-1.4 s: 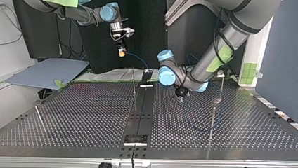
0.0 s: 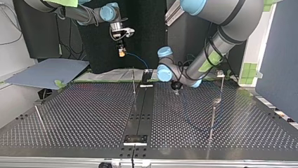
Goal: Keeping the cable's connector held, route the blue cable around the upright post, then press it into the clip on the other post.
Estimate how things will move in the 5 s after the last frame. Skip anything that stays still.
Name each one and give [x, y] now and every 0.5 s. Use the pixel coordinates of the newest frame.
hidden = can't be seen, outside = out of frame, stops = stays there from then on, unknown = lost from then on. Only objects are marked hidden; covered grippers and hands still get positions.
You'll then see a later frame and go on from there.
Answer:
robot's left gripper: [178, 91] [171, 89] [166, 86] [160, 83] [154, 78] [151, 70] [141, 68] [140, 67] [141, 68] [141, 69] [140, 71]
robot's right gripper: [123, 53] [123, 53] [124, 53] [125, 53] [124, 53] [124, 53] [122, 53] [121, 53] [121, 53] [120, 55] [117, 58]

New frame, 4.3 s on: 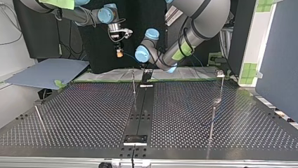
blue cable: [180, 93] [180, 93] [179, 93] [178, 93] [177, 93] [176, 93] [174, 92] [173, 91] [172, 91] [172, 91] [169, 89]
robot's left gripper: [142, 68] [139, 71] [140, 73] [140, 75] [140, 76] [139, 79] [140, 83] [141, 86] [144, 82] [145, 82] [148, 84]
robot's right gripper: [120, 53] [118, 57] [116, 61] [114, 65] [111, 68] [109, 71] [104, 74] [101, 74] [101, 74] [100, 75] [99, 77]

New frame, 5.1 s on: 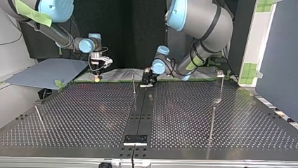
blue cable: [169, 89] [165, 87] [161, 86] [158, 82] [153, 76] [151, 73] [150, 73] [148, 72] [148, 71] [148, 70] [148, 68]
robot's left gripper: [149, 85] [155, 88] [150, 87] [146, 80] [141, 70] [141, 67] [137, 70] [136, 70] [138, 71] [144, 70] [152, 67]
robot's right gripper: [98, 78] [92, 82] [91, 82] [93, 82] stops

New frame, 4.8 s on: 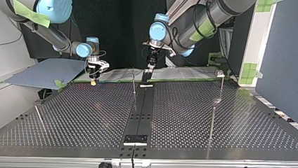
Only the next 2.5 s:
robot's left gripper: [149, 68] [155, 64] [160, 59] stops

